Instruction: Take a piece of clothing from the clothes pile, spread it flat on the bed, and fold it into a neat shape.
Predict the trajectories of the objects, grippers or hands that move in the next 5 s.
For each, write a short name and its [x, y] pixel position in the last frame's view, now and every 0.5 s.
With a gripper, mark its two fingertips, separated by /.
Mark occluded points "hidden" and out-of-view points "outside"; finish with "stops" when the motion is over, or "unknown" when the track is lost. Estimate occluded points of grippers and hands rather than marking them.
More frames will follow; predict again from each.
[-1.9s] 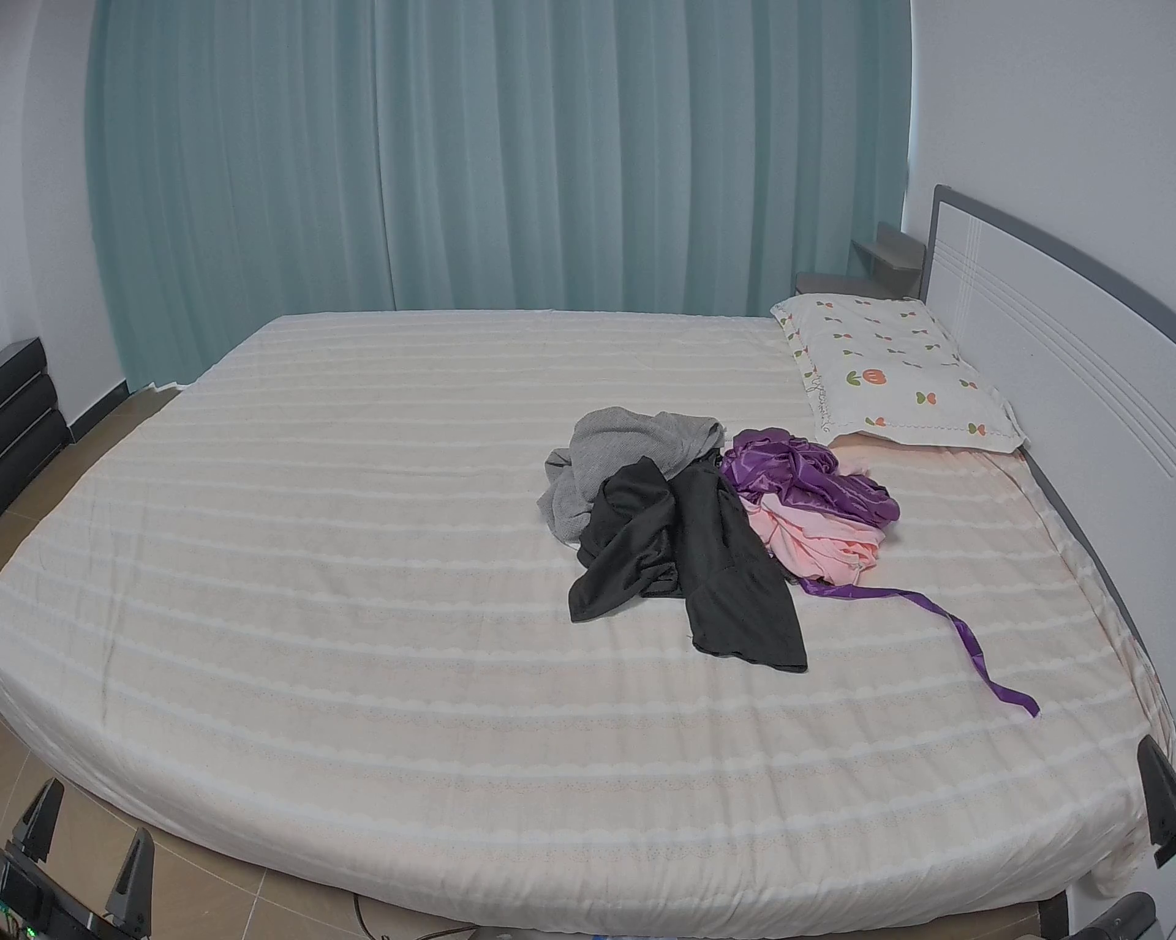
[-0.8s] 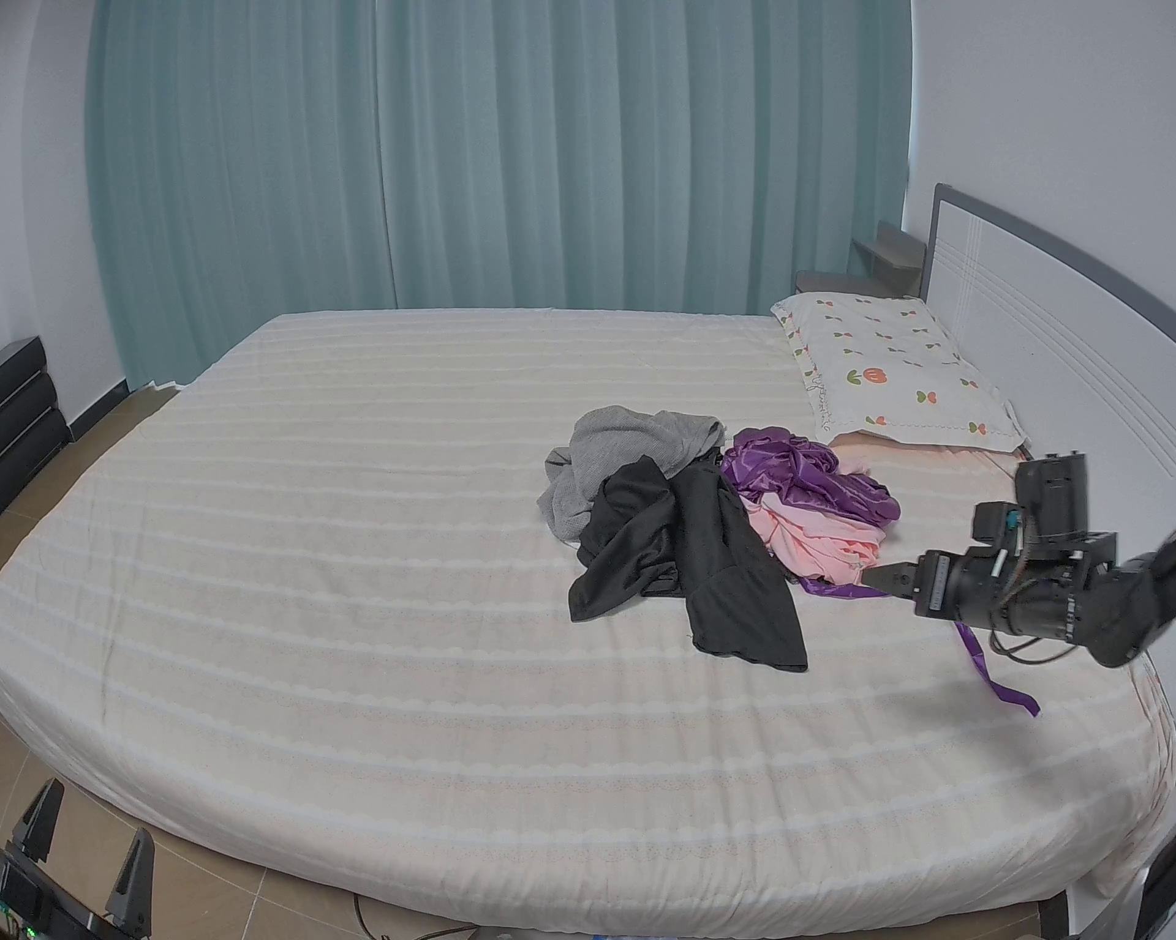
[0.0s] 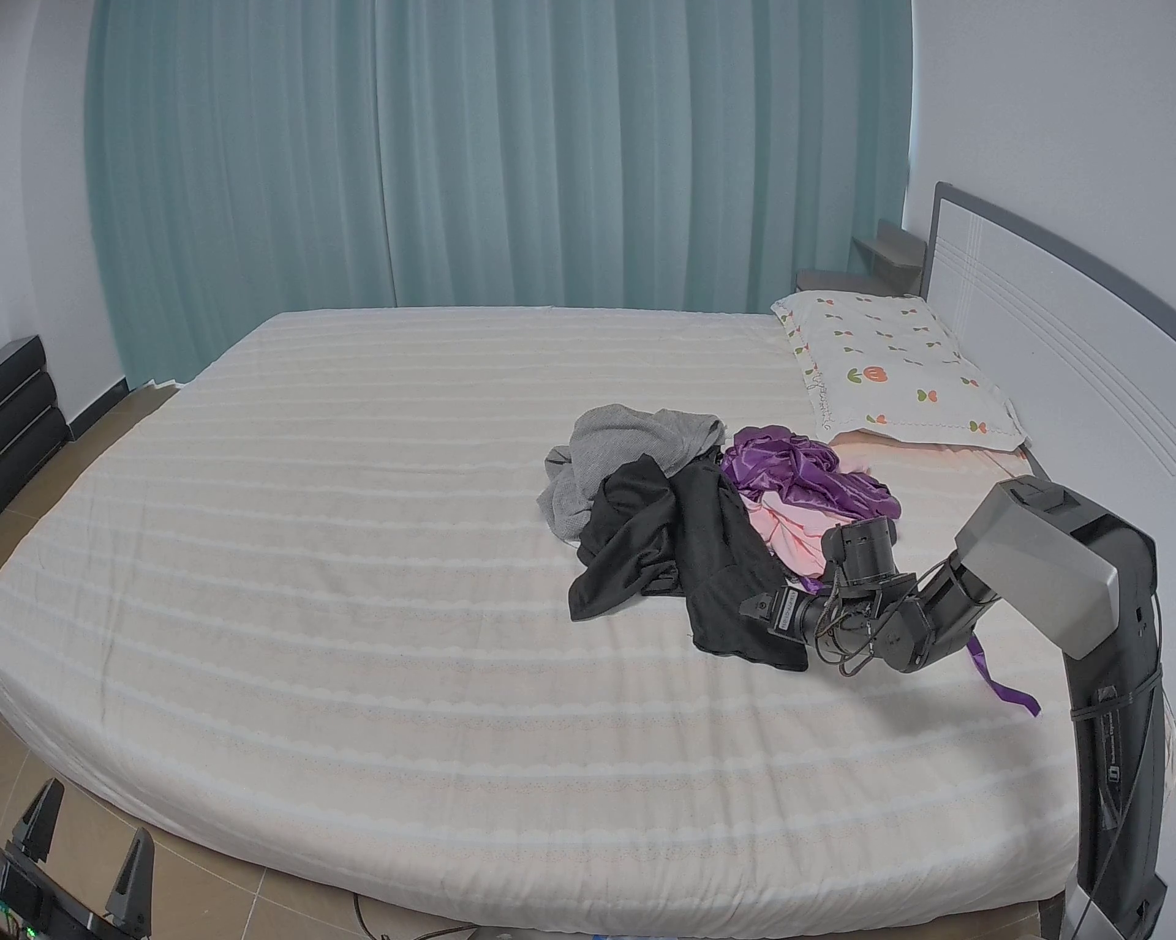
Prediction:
black T-shirt: [687, 560] [687, 559] [687, 558] [688, 558] [687, 560] [693, 562] [741, 553] [752, 547] [754, 548] [756, 549] [758, 535]
robot's left gripper: [61, 784]/[145, 832] [61, 784]/[145, 832] [61, 784]/[145, 832] [61, 784]/[145, 832] [61, 784]/[145, 832] [61, 784]/[145, 832] [62, 784]/[146, 833] [59, 781]/[145, 831] [39, 698]/[104, 744] [184, 690]/[265, 732] [340, 681]/[428, 717]
robot's right gripper: [746, 609]/[809, 631] [737, 624]/[800, 644] [748, 636]/[789, 649] [767, 645]/[771, 646] [779, 636]/[783, 637] [798, 537]/[801, 539] [847, 411]/[849, 414] [840, 372]/[841, 376] [843, 371]/[844, 375] [843, 361]/[845, 365] [850, 348]/[852, 352]

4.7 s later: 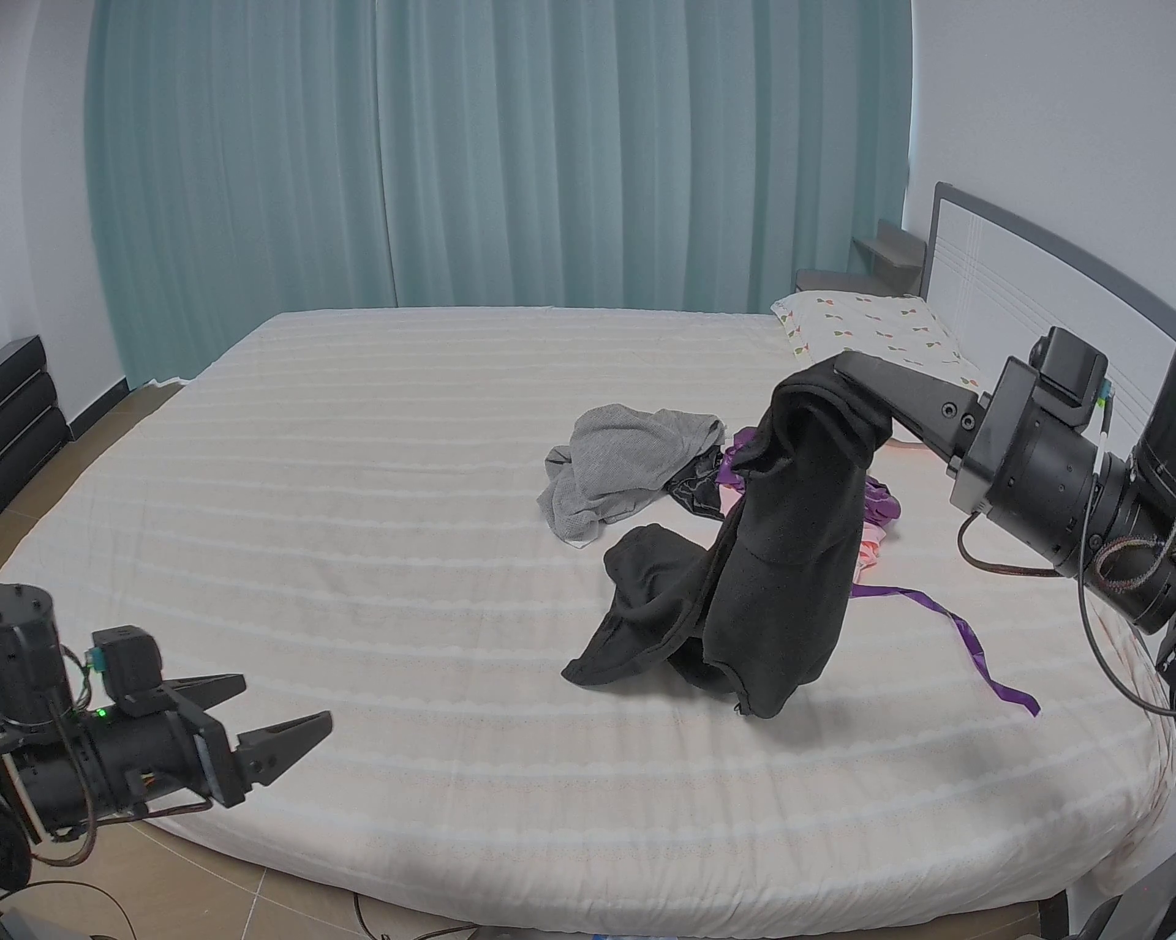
black T-shirt: [757, 549] [759, 525] [759, 524] [757, 521] [759, 526] [747, 551] [687, 558] [643, 627] [633, 649] [633, 643] [634, 633]
robot's left gripper: [240, 684]/[325, 721] [409, 677]/[497, 711] [531, 671]/[612, 701] [581, 663]/[658, 683] [621, 664]/[636, 666] [559, 615]/[564, 614] [498, 427]/[504, 424] [455, 508]/[460, 504] [446, 565]/[450, 561] [436, 595]/[441, 592] [430, 575]/[434, 571]
robot's right gripper: [843, 365]/[845, 369] [855, 326]/[856, 331] [849, 318]/[850, 322] [830, 323]/[832, 327] [847, 314]/[848, 318] [846, 363]/[849, 366] [816, 321]/[819, 324] [787, 483]/[790, 486] [779, 487]/[782, 490] [768, 513]/[771, 515] [777, 508]/[780, 511]

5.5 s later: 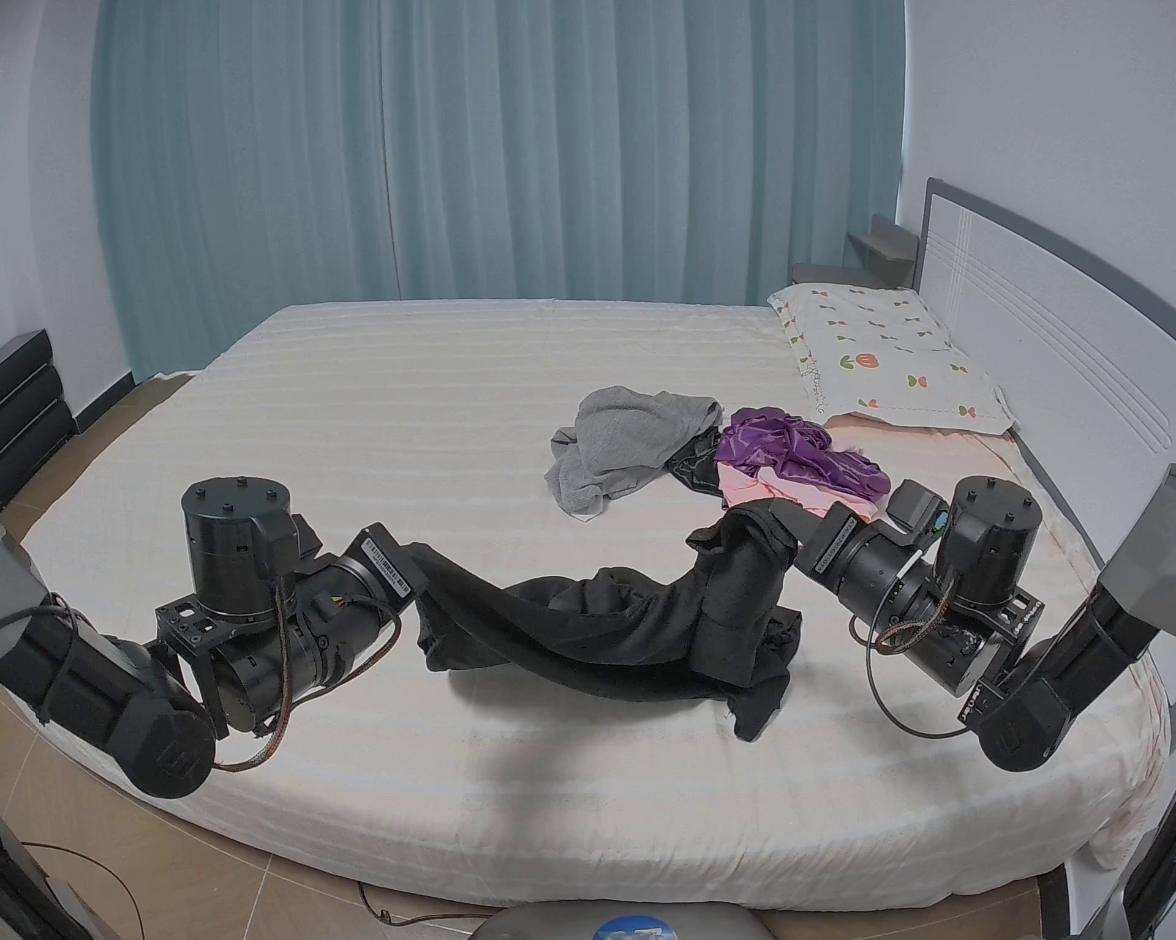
black T-shirt: [636, 624] [649, 623] [662, 622] [672, 622] [668, 629] [664, 636] [656, 617] [636, 542] [628, 534] [630, 587] [625, 661]
robot's left gripper: [424, 561]/[427, 557] [421, 545]/[425, 541] [417, 543]/[421, 539] [411, 538]/[414, 534] [407, 537]/[410, 533] [405, 563]/[409, 559] [373, 560]/[377, 556] [321, 438]/[325, 432] [368, 374]/[371, 369] [425, 419]/[429, 415] [476, 513]/[479, 510]
robot's right gripper: [777, 509]/[780, 511] [794, 499]/[797, 501] [796, 494]/[800, 497] [795, 494]/[799, 496] [787, 492]/[791, 494] [813, 529]/[817, 532] [889, 492]/[891, 494] [975, 313]/[977, 318] [911, 267]/[914, 271] [855, 335]/[858, 338] [820, 445]/[825, 448]

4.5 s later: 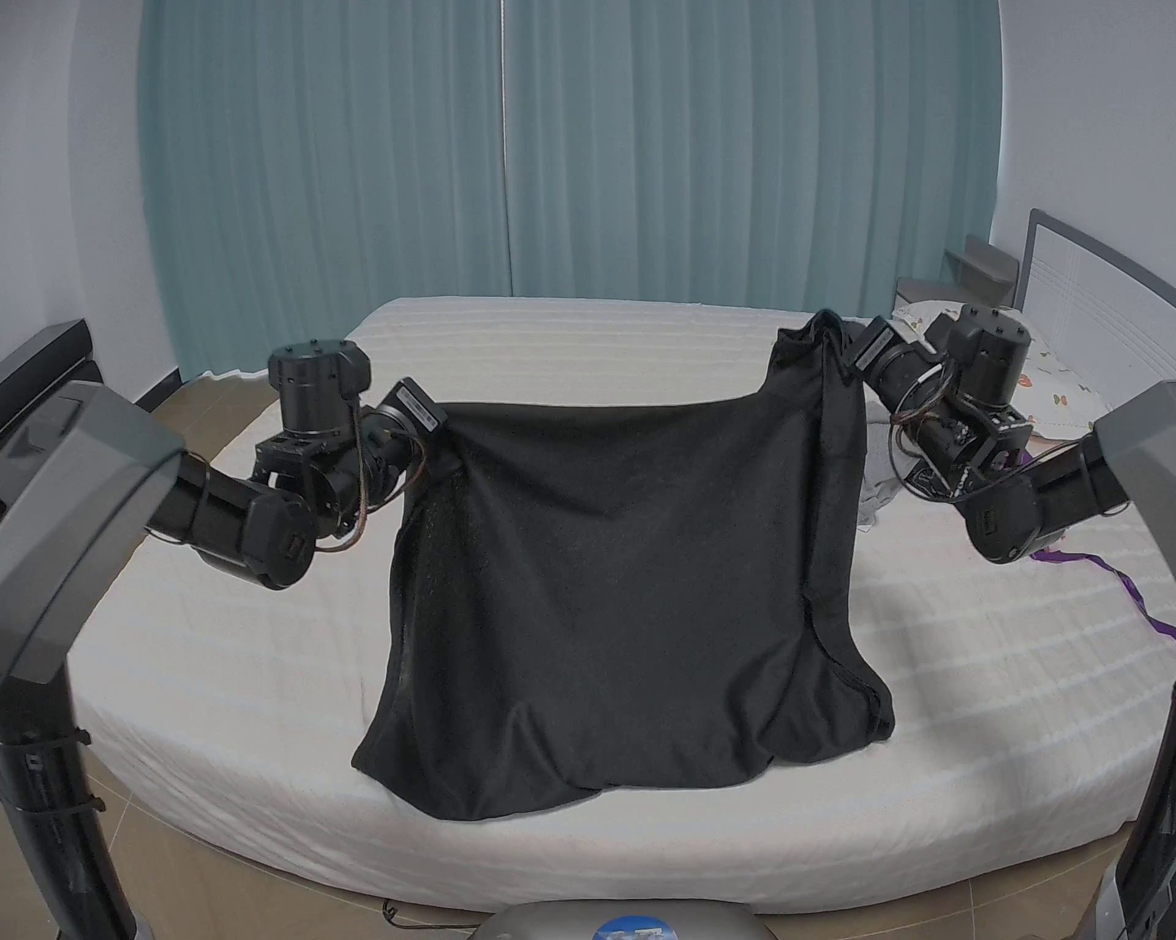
black T-shirt: [630, 587] [625, 661] [619, 674] [619, 680] [619, 686] [622, 687] [628, 684] [633, 682] [632, 681] [632, 681] [631, 659]
robot's left gripper: [425, 419]/[429, 415] [476, 513]/[479, 510] [422, 555]/[475, 507] [410, 602]/[465, 559] [376, 614]/[421, 556] [373, 628]/[407, 560] [368, 631]/[401, 563] [368, 633]/[401, 565] [368, 634]/[401, 567] [364, 643]/[399, 578] [369, 698]/[412, 635]
robot's right gripper: [855, 335]/[858, 338] [820, 445]/[825, 448] [805, 468]/[855, 504] [799, 533]/[850, 564] [792, 568]/[846, 595] [759, 604]/[819, 618] [769, 599]/[789, 603] [833, 532]/[836, 534] [826, 533]/[878, 560] [845, 597]/[896, 627] [857, 613]/[906, 651]

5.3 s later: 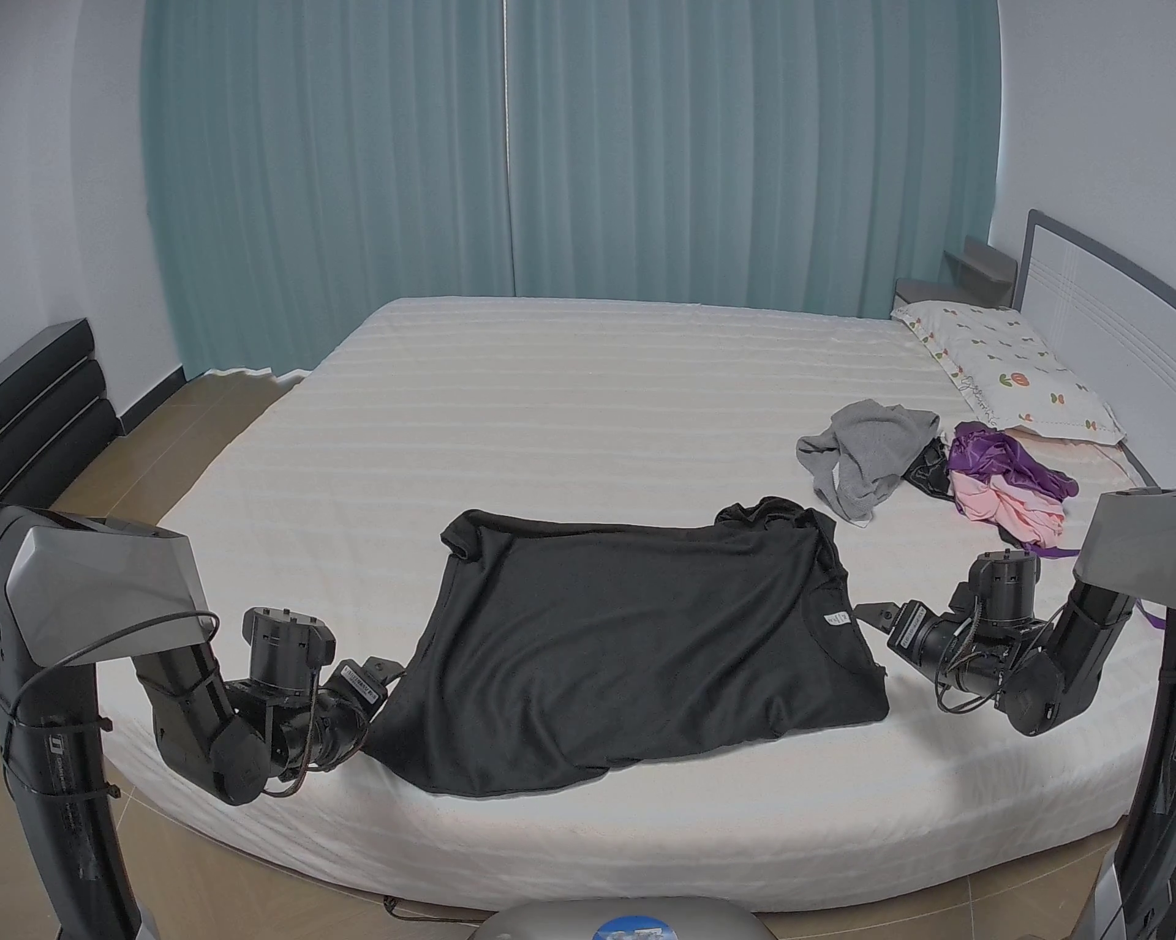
black T-shirt: [630, 643] [630, 633] [630, 632] [628, 629] [627, 626] [626, 626] [622, 619] [612, 598] stops
robot's left gripper: [354, 732]/[400, 671] [343, 746]/[400, 696] [362, 730]/[388, 711] [338, 688]/[341, 685] [328, 673]/[331, 670] [328, 674]/[332, 671] [326, 666]/[329, 663] [319, 647]/[322, 643] stops
robot's right gripper: [858, 613]/[906, 651] [858, 621]/[906, 659] [849, 631]/[898, 665] [824, 655]/[877, 684] [823, 669]/[883, 686] [835, 690]/[891, 703] [854, 652]/[857, 653] [847, 549]/[850, 551] [804, 535]/[854, 561] [787, 586]/[840, 615] [765, 609]/[820, 639]

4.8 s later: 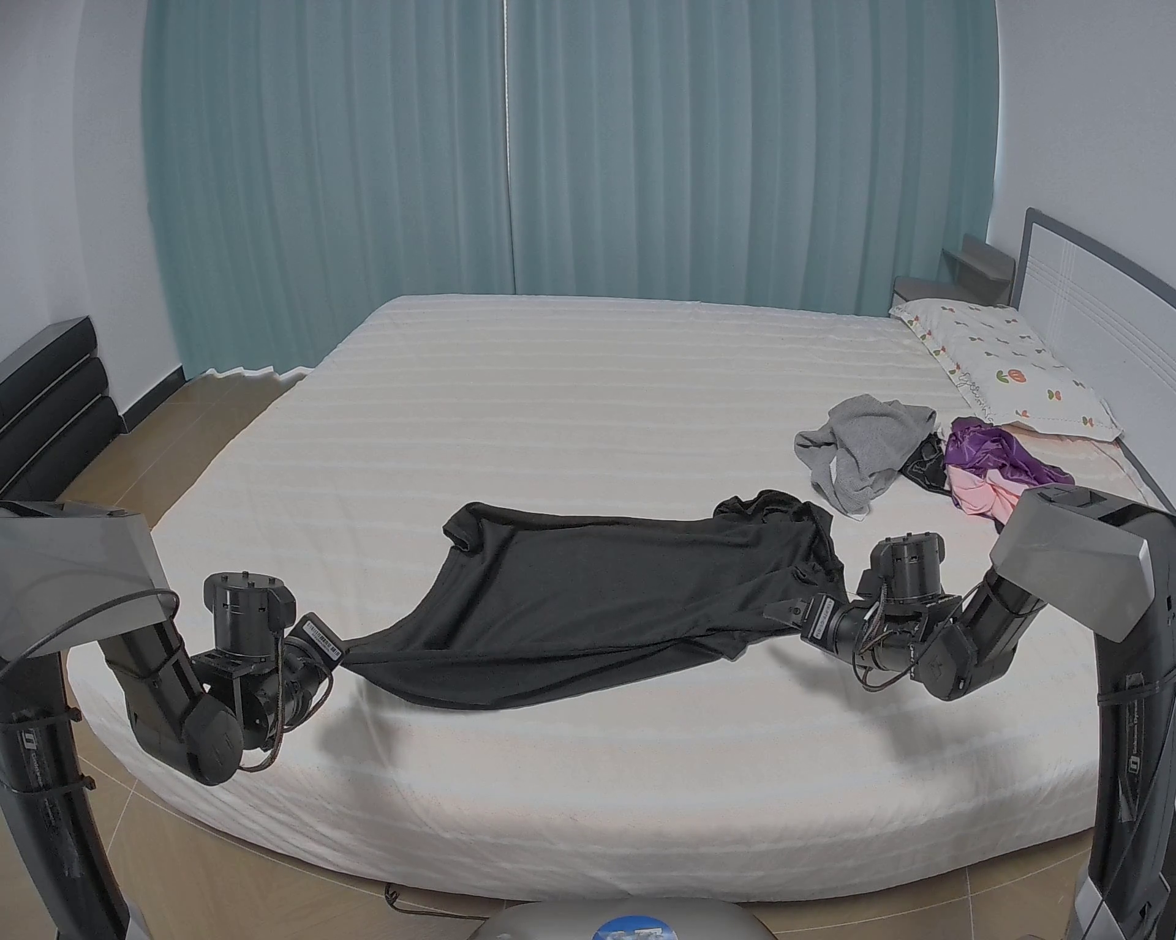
black T-shirt: [612, 598] [612, 598] [612, 598] [620, 606] [641, 621] [643, 635] [641, 643] stops
robot's left gripper: [324, 650]/[327, 647] [324, 650]/[327, 646] [323, 650]/[326, 647] [324, 654]/[327, 650] [334, 663]/[338, 660] [339, 670]/[342, 667] [341, 672]/[345, 669] [341, 673]/[344, 670] [341, 674]/[345, 671] [340, 678]/[344, 675] [329, 738]/[334, 736]
robot's right gripper: [771, 612]/[826, 641] [761, 600]/[814, 628] [793, 614]/[797, 615] [845, 622]/[848, 624] [904, 659]/[907, 661] [885, 682]/[892, 685] [828, 666]/[887, 683] [869, 732]/[924, 725] [837, 761]/[895, 747] [865, 763]/[869, 762] [910, 807]/[914, 806]

